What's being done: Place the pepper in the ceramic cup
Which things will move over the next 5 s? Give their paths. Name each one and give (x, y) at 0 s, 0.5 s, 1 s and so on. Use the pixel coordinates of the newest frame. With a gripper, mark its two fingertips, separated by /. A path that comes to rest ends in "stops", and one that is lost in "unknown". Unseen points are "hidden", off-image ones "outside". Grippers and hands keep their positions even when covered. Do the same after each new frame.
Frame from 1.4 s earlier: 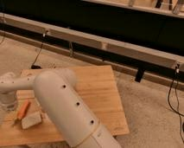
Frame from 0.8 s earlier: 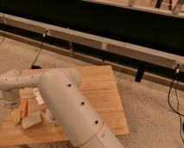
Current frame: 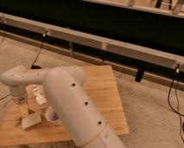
orange toy carrot with green stem: (24, 111) (24, 111) (24, 111) (23, 105) (22, 94) (20, 83) (26, 86) (38, 100) (42, 115) (43, 117) (45, 113)
robot's right gripper: (24, 119)/(18, 108) (24, 118)/(17, 107) (23, 119)/(16, 109) (20, 118)/(18, 115) (11, 102)/(11, 102) (8, 85)/(8, 84) (15, 87)/(16, 85) (30, 99)/(31, 98) (29, 113)/(30, 111) (32, 113)/(33, 111) (32, 115)/(40, 101)

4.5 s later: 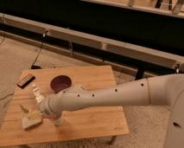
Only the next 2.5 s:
orange toy carrot with green stem: (43, 117) (45, 113) (47, 114) (49, 115) (51, 114) (51, 114)
robot's right gripper: (32, 113)/(33, 111) (32, 115)/(40, 101) (33, 117)/(45, 97) (33, 118)/(45, 98) (42, 108)/(54, 90) (48, 104)/(61, 87)

